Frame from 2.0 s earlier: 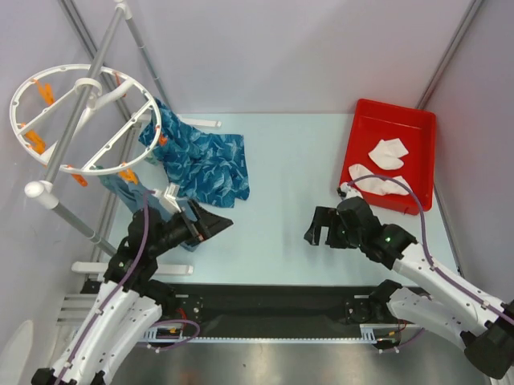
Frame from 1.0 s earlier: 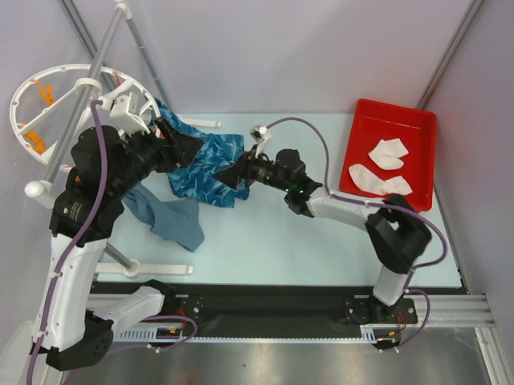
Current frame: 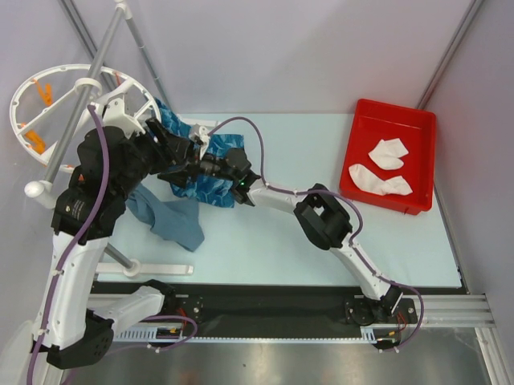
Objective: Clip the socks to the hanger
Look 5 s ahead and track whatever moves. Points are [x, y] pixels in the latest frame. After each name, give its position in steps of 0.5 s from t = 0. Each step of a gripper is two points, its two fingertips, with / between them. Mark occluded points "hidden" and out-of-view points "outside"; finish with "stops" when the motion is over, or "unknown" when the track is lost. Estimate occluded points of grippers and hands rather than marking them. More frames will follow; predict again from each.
round white clip hanger: [85, 119] [85, 119] [85, 119] [87, 120] [92, 122] [99, 122] [106, 122] [106, 124] [107, 122] stops
robot's left gripper: [168, 146]/[186, 140] [165, 150]/[183, 143] [167, 154]/[185, 147] [168, 156]/[185, 149] [160, 167]/[177, 156] [156, 173]/[170, 158] [155, 164]/[165, 148] [162, 157]/[171, 143] [161, 153]/[168, 144] [157, 151]/[168, 138] [158, 146]/[164, 139]
robot's right gripper: [158, 176]/[162, 161] [150, 177]/[154, 163] [150, 171]/[152, 164] [152, 169]/[153, 166] [161, 160]/[163, 157] [168, 159]/[170, 156] [173, 157]/[175, 154] stops

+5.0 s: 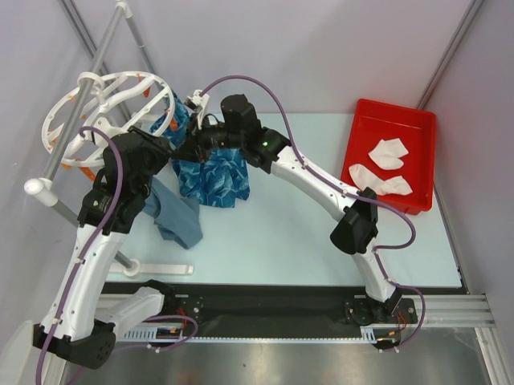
white sock: [388, 153] [388, 153] [388, 153] [388, 153] [388, 153] [388, 153] [388, 153] [386, 153] [386, 153] [402, 124] [340, 127]
robot's left gripper: [158, 146]/[164, 139] [156, 145]/[161, 140] [157, 145]/[161, 140] [156, 145]/[160, 141] [158, 148]/[162, 144] [160, 149]/[163, 145] [160, 149]/[163, 145] [160, 149]/[163, 145] [160, 149]/[163, 145] [159, 151]/[163, 147] [157, 154]/[161, 150]
robot's right gripper: [172, 156]/[173, 153] [170, 163]/[180, 145] [201, 150]/[217, 133] [329, 112]/[348, 118] [403, 137]/[410, 145] [403, 143]/[410, 151] [397, 142]/[406, 152] [396, 144]/[402, 149] [400, 147]/[401, 147] [408, 105]/[409, 105] [358, 73]/[359, 73]

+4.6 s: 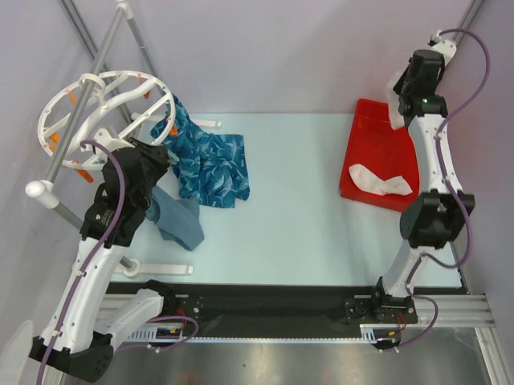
white sock: [397, 99] [320, 136] [246, 170] [203, 186] [194, 188] [192, 184] stops
robot's right gripper: [407, 82]/[408, 83] [332, 85]/[333, 85] [242, 147]/[242, 146] [197, 169]/[198, 169] [189, 166]/[190, 166] [189, 162]/[189, 162] [186, 162]/[186, 162] [183, 160]/[183, 160] [183, 158]/[183, 158] [185, 161]/[185, 161] [184, 163]/[184, 163]

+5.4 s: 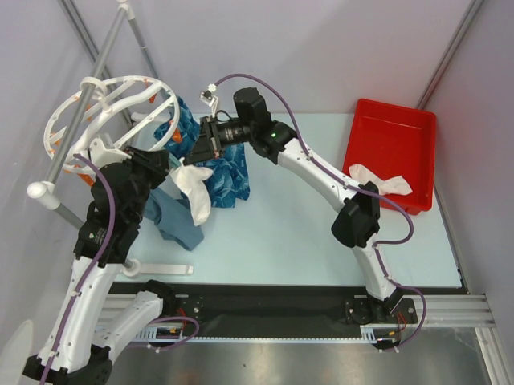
white sock: [193, 188] [194, 180] [194, 184] [188, 192] [187, 191] [190, 182] [190, 178] [184, 188] [175, 188] [169, 186] [170, 184]
round white clip hanger: [112, 124] [112, 124] [112, 124] [112, 124] [112, 124] [113, 125] [113, 125] [106, 126] [92, 122] [82, 120] [84, 120]
teal clothespin: [173, 160] [173, 160] [173, 160] [173, 160] [173, 160] [173, 159] [173, 159] hidden hidden [149, 160] [150, 160]
orange clothespin: [176, 136] [176, 136] [176, 136] [177, 134] [177, 134] [177, 134] [177, 134] [174, 128] [165, 133] [160, 137] [162, 136]
robot's left gripper: [162, 154]/[165, 151] [162, 155]/[166, 152] [162, 155]/[165, 152] [162, 155]/[166, 152] [162, 155]/[165, 152] [162, 154]/[166, 151] [162, 154]/[166, 151] [156, 162]/[171, 148] [152, 170]/[171, 154] [154, 180]/[171, 170] [143, 186]/[160, 177]
robot's right gripper: [184, 164]/[184, 164] [185, 159]/[185, 159] [184, 162]/[184, 162] [182, 171]/[182, 171] [182, 169]/[182, 168] [184, 160]/[184, 160] [181, 157]/[181, 157] [178, 158]/[178, 158] [177, 161]/[178, 162] [187, 170]/[195, 166] [187, 154]/[193, 147]

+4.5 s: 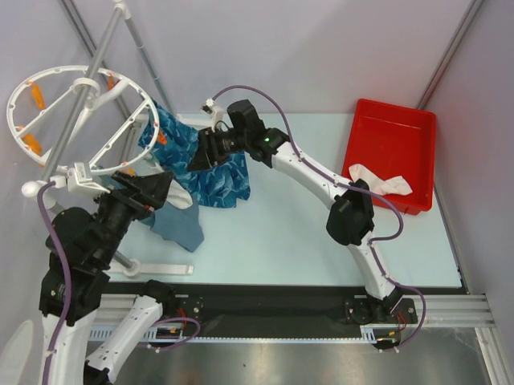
robot's left gripper: [153, 181]/[171, 171] [143, 186]/[160, 178] [149, 187]/[166, 179] [149, 188]/[166, 181] [150, 188]/[167, 181] [150, 188]/[167, 181] [143, 187]/[160, 181] [139, 186]/[156, 180] [143, 186]/[160, 180] [145, 186]/[162, 180] [149, 185]/[166, 180]
robot's right gripper: [188, 170]/[196, 166] [185, 150]/[191, 144] [176, 144]/[180, 139] [169, 145]/[174, 140] [167, 145]/[172, 140] [160, 142]/[163, 137] [164, 161]/[172, 154] [156, 155]/[164, 146] [167, 171]/[174, 162] [162, 158]/[168, 147] [153, 141]/[159, 131]

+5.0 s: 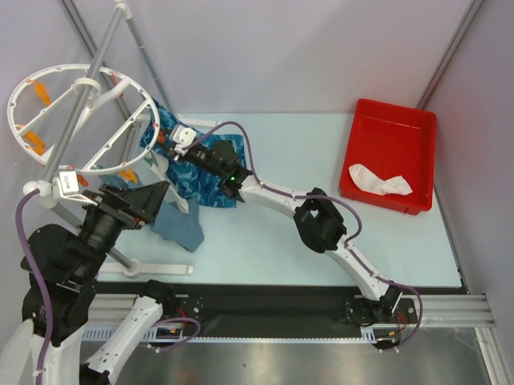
white sock: [169, 183] [170, 184] [170, 184] [164, 192] [158, 201] [157, 204] [156, 207] stops
round white clip hanger: [84, 120] [84, 120] [85, 120] [94, 129] [104, 139] [104, 141] [102, 143] [92, 147] [86, 147] stops
orange clothespin: [160, 137] [162, 138] [165, 140] [165, 148] [165, 156] [164, 161] [163, 165] [163, 165] [160, 168] stops
blue patterned cloth: [201, 162] [201, 163] [201, 164] [203, 166] [206, 168] [205, 170] [203, 171] stops
robot's left gripper: [149, 185]/[166, 180] [152, 186]/[169, 181] [153, 185]/[170, 181] [152, 184]/[168, 179] [152, 182]/[167, 171] [153, 177]/[164, 165] [144, 178]/[151, 161] [142, 167]/[143, 161] stops
robot's right gripper: [154, 141]/[160, 131] [155, 142]/[163, 130] [161, 141]/[163, 138] [164, 152]/[167, 148] [164, 161]/[167, 157] [164, 171]/[167, 166] [163, 173]/[166, 168] [165, 170]/[167, 166] [171, 180]/[181, 164] [166, 188]/[177, 166] [156, 175]/[165, 158]

